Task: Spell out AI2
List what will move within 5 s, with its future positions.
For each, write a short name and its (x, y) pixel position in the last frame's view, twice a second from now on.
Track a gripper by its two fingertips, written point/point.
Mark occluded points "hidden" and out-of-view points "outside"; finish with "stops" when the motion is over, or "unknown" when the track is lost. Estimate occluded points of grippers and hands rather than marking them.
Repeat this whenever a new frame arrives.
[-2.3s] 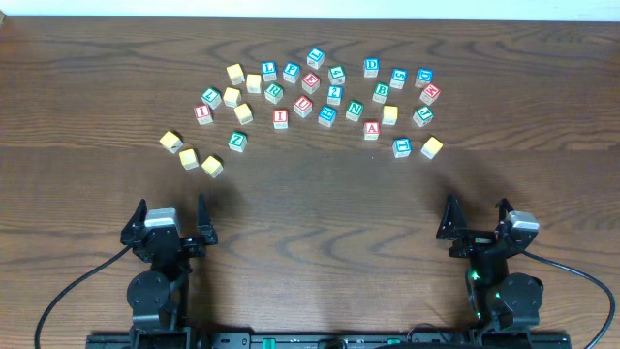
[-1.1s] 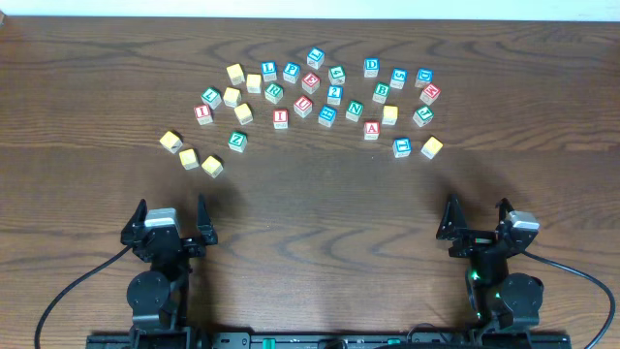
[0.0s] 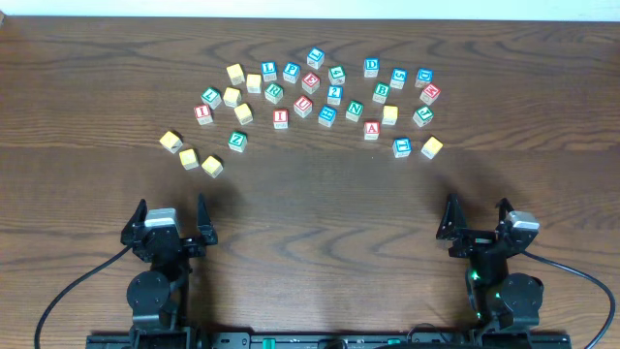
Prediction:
robot's left gripper: (147, 201)/(200, 196) (147, 201)/(200, 196) (147, 201)/(200, 196) (147, 201)/(200, 196) (147, 201)/(200, 197) (147, 201)/(200, 196) (151, 183)/(203, 180) (151, 138)/(206, 135) (151, 105)/(206, 101) (156, 95)/(209, 92) (156, 96)/(210, 94)
robot's right gripper: (452, 194)/(500, 199) (452, 194)/(500, 199) (452, 194)/(500, 199) (452, 194)/(500, 199) (452, 194)/(500, 199) (449, 195)/(497, 199) (440, 197)/(486, 194) (456, 182)/(509, 180) (447, 130)/(502, 128) (386, 86)/(428, 86) (354, 116)/(377, 114)

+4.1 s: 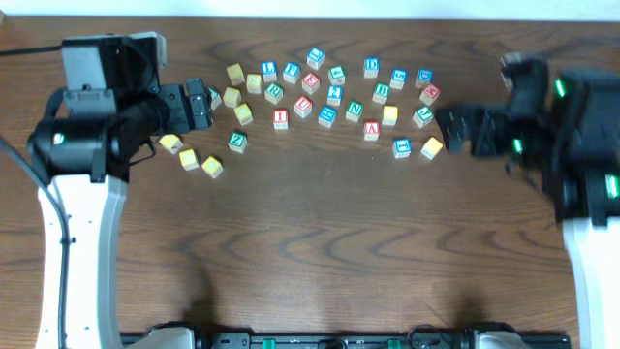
robot's right gripper: (437, 110)/(489, 109) (371, 93)/(412, 90) (360, 119)/(381, 117) (365, 118)/(382, 118) (359, 125)/(376, 124) (362, 125)/(380, 124) (366, 123)/(380, 123) (367, 128)/(383, 129) (362, 129)/(379, 129) (359, 119)/(375, 119) (362, 122)/(362, 122)

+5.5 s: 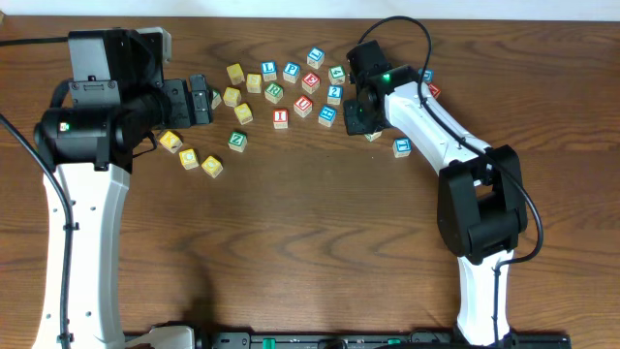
robot's right gripper: (362, 124)/(362, 124) (363, 124)/(363, 124) (367, 127)/(367, 127) (362, 133)/(362, 133) (358, 141)/(358, 141) (377, 120)/(377, 120) (378, 122)/(378, 122) (377, 127)/(377, 127) (366, 141)/(366, 141) (357, 138)/(358, 137) (362, 116)/(376, 111)

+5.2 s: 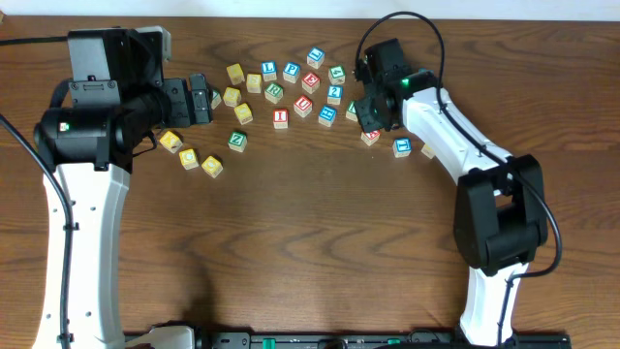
red letter A block: (370, 136) (370, 136) hidden hidden hidden hidden hidden hidden hidden (294, 166) (294, 166)
robot's left gripper: (155, 92)/(209, 90) (155, 92)/(209, 90) (155, 92)/(209, 90) (155, 92)/(209, 90) (154, 92)/(208, 90) (148, 93)/(203, 91) (144, 94)/(200, 91) (145, 95)/(200, 90) (145, 95)/(200, 90) (145, 95)/(200, 90) (170, 102)/(220, 98)
robot's right gripper: (364, 118)/(379, 113) (358, 127)/(377, 119) (361, 135)/(375, 129) (365, 133)/(372, 132) (350, 121)/(358, 120) (310, 149)/(319, 149) (291, 159)/(299, 159) (293, 163)/(301, 163) (288, 162)/(303, 162) (276, 152)/(300, 150) (345, 101)/(373, 102)

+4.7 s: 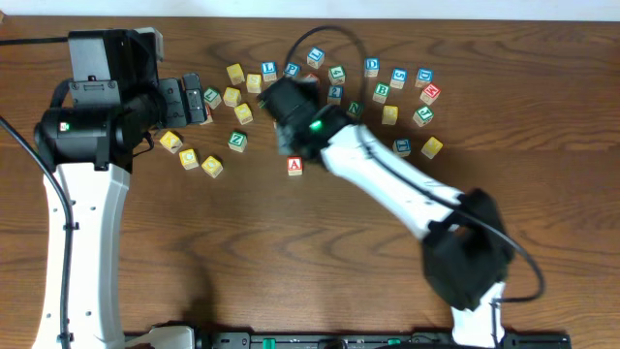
robot's left gripper: (145, 95)/(200, 91) (212, 102)/(256, 102) (257, 99)/(292, 103) (263, 105)/(297, 110) (267, 110)/(293, 113) (271, 111)/(291, 114) (274, 107)/(288, 109) (267, 96)/(293, 100) (269, 110)/(292, 114) (273, 113)/(288, 115) (270, 115)/(285, 118)
robot's right gripper: (293, 129)/(319, 128) (381, 99)/(409, 103) (393, 103)/(421, 107) (394, 113)/(422, 116) (394, 115)/(422, 118) (393, 115)/(423, 119) (392, 115)/(424, 118) (393, 115)/(425, 118) (392, 114)/(425, 118) (392, 114)/(425, 118) (392, 108)/(426, 112)

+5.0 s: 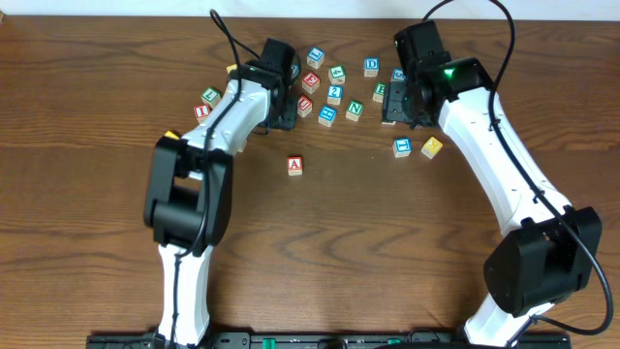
red letter I block: hidden (277, 120) hidden hidden hidden hidden hidden hidden hidden hidden (311, 166)
robot's left gripper: (270, 115)/(285, 118) (266, 98)/(288, 103) (271, 109)/(294, 116) (275, 119)/(287, 123) (275, 116)/(287, 120) (273, 116)/(284, 118) (298, 121)/(311, 122) (311, 150)/(323, 150) (309, 161)/(320, 161) (308, 164)/(319, 163) (304, 164)/(321, 164)
robot's right gripper: (392, 108)/(426, 112) (402, 105)/(436, 110) (402, 107)/(436, 112) (402, 107)/(437, 112) (401, 107)/(438, 112) (401, 107)/(438, 112) (419, 105)/(455, 112) (433, 108)/(469, 117) stops

